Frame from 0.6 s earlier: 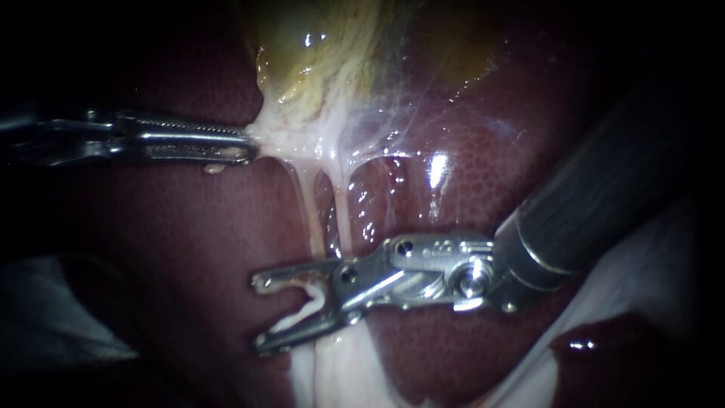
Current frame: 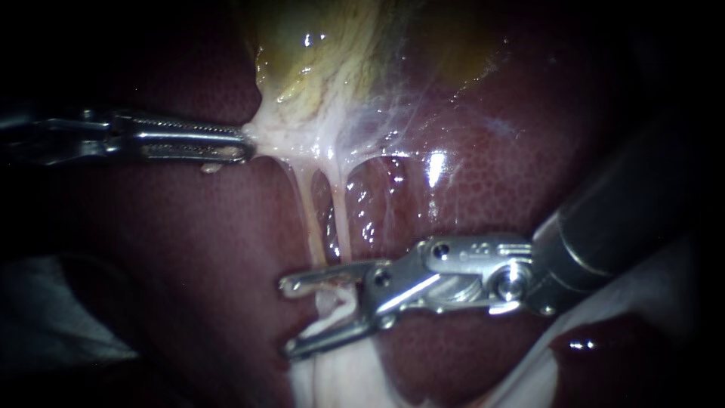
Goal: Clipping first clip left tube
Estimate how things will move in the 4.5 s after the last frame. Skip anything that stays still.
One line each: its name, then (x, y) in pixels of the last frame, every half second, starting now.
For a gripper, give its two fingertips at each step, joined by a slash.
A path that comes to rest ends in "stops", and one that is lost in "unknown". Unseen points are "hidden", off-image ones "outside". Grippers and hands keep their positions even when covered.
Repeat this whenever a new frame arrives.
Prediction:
white surgical clip: (325, 312) (333, 291) (340, 269) (348, 248) (345, 266) (352, 275) (340, 283) (312, 294) (298, 303) (294, 321)
pale yellowish tissue tube: (314, 229) (313, 227) (313, 226) (313, 224) (314, 228) (312, 230) (306, 232) (301, 234) (299, 237) (297, 247)
right gripper: (282, 286)/(288, 350) (297, 263)/(294, 326) (312, 240)/(301, 303) (327, 216)/(307, 279) (325, 241)/(306, 299) (325, 251)/(316, 308) (301, 261)/(306, 316) (271, 274)/(277, 328) (256, 284)/(261, 337) (250, 308)/(256, 351)

